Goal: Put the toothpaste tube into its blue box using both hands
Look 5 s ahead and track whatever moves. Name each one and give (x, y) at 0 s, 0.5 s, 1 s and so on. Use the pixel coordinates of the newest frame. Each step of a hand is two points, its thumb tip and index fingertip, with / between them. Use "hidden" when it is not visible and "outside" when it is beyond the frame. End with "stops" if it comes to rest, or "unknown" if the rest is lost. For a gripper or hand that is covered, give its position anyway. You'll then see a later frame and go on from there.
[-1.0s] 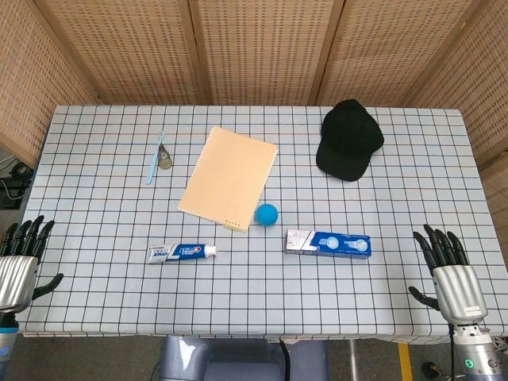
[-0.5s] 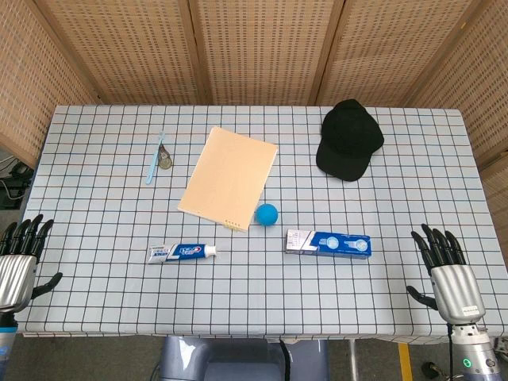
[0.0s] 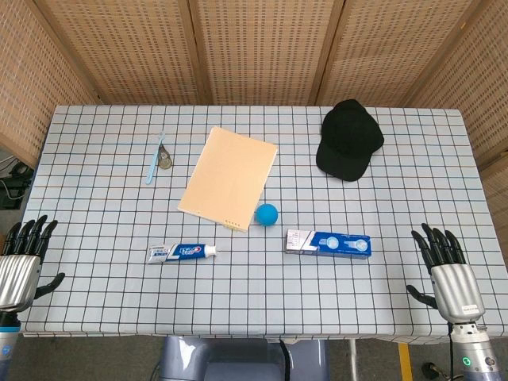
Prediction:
toothpaste tube: (182, 252) (182, 252) (182, 252) (182, 252) (182, 252) (183, 251) (184, 243) (173, 229) (152, 223) (144, 221) (138, 217)
left robot hand: (63, 274)/(56, 221) (87, 267)/(89, 228) (124, 260)/(130, 231) (152, 261)/(157, 233) (166, 262)/(170, 236) (170, 261)/(174, 238) (171, 253)/(174, 234) (158, 242)/(162, 222) (137, 237)/(143, 216) (131, 236)/(136, 214) (125, 231)/(131, 210)
right robot hand: (407, 287)/(412, 232) (405, 288)/(409, 232) (405, 288)/(409, 233) (403, 288)/(407, 233) (402, 289)/(406, 233) (401, 289)/(406, 233) (401, 288)/(405, 233) (391, 286)/(392, 235) (368, 281)/(364, 236) (345, 271)/(340, 231) (335, 261)/(331, 225)

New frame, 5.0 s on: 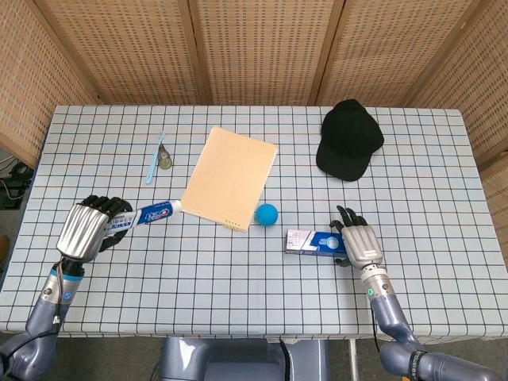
toothpaste tube: (138, 217) (144, 215) (162, 200) (176, 187) (178, 179) (184, 180) (191, 182) (201, 185) (213, 187) (235, 190) (274, 190)
blue toothpaste box: (328, 244) (324, 243) (298, 224) (286, 207) (281, 198) (281, 198) (282, 198) (281, 205) (279, 209) (275, 207) (286, 195)
left robot hand: (125, 231)/(131, 210) (132, 229)/(137, 208) (148, 213)/(154, 192) (160, 199)/(166, 177) (164, 190)/(169, 169) (170, 190)/(175, 170) (177, 192)/(181, 173) (187, 193)/(192, 175) (200, 193)/(205, 176) (212, 193)/(220, 168) (213, 193)/(228, 135)
right robot hand: (335, 261)/(331, 225) (333, 258)/(334, 233) (308, 240)/(310, 212) (294, 224)/(297, 195) (288, 215)/(291, 187) (288, 215)/(292, 187) (289, 216)/(293, 187) (288, 222)/(292, 193) (286, 227)/(289, 197) (283, 227)/(287, 195) (292, 215)/(300, 184)

